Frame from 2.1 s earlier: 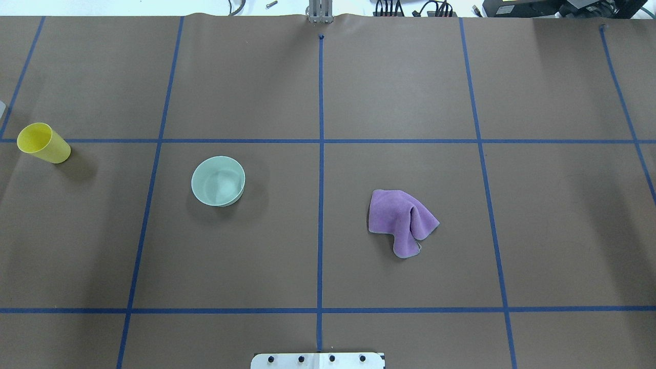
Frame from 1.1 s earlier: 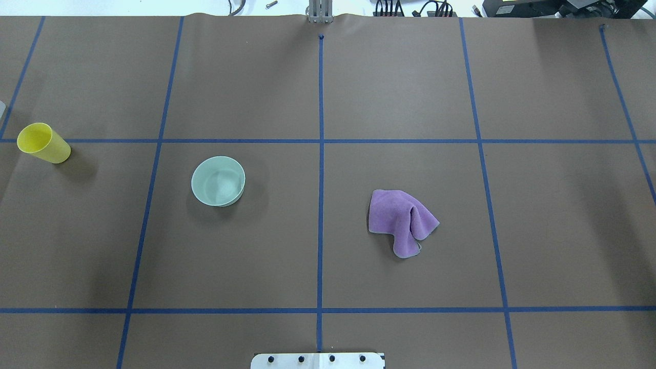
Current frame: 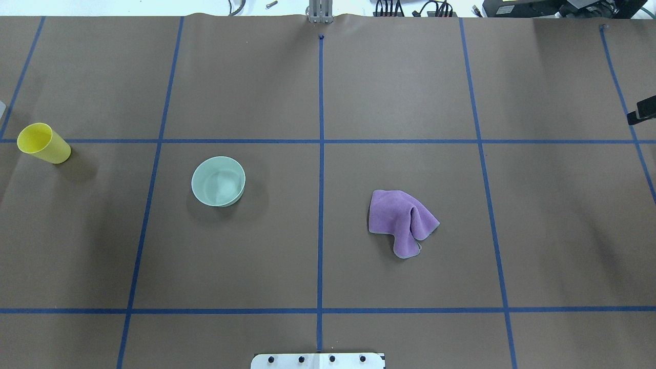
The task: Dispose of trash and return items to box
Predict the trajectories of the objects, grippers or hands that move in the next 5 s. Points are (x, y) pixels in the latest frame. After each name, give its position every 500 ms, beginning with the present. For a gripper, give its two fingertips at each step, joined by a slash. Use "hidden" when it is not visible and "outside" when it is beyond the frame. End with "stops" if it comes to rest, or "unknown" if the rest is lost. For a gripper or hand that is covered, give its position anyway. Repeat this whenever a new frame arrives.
yellow cup: (44, 142) (44, 142) (44, 142) (37, 140) (31, 138) (2, 119) hidden hidden hidden hidden hidden
left gripper: outside (24, 113)/(22, 120) (34, 131)/(32, 138) (26, 130)/(24, 137) (18, 129)/(16, 135) outside outside outside outside outside outside
right gripper: (627, 114)/(629, 124) (612, 116)/(614, 126) (610, 116)/(612, 126) (609, 116)/(611, 126) (607, 116)/(609, 126) (604, 118)/(606, 128) (599, 121)/(601, 130) (596, 120)/(598, 130) (595, 117)/(597, 128) stops

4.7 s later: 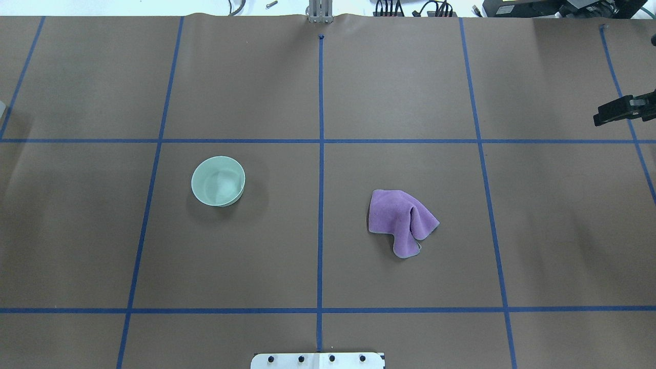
mint green bowl: (218, 181) (218, 181) (218, 181) (218, 181) (218, 181) (217, 179) (215, 170) (177, 145) (56, 94) hidden hidden
left gripper: outside outside (13, 75)/(10, 84) (82, 97)/(82, 110) (182, 143)/(184, 157) (215, 174)/(215, 185) (204, 161)/(203, 172) (158, 135)/(157, 145) outside outside outside

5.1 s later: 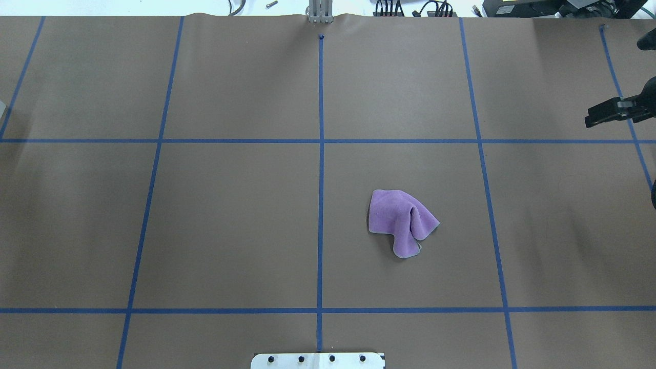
right gripper: (585, 116)/(586, 127) (581, 114)/(583, 124) (579, 113)/(581, 123) (577, 112)/(579, 123) (573, 110)/(576, 121) (570, 112)/(571, 123) (565, 116)/(566, 128) (531, 129)/(532, 142) (443, 150)/(442, 163) (383, 174)/(381, 186) (373, 198)/(372, 210)

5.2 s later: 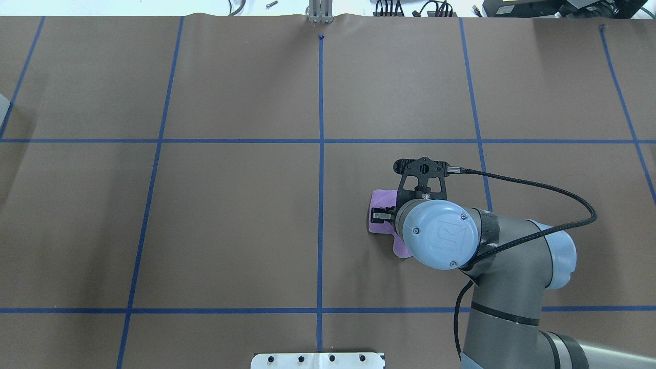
purple cloth: (402, 220) (402, 220) (408, 208) (448, 181) (565, 154) (638, 145) hidden hidden hidden hidden hidden
right gripper: (372, 210)/(372, 221) (378, 200)/(378, 212) (390, 182)/(390, 192) (444, 146)/(444, 157) (584, 117)/(587, 127) outside outside outside outside outside outside

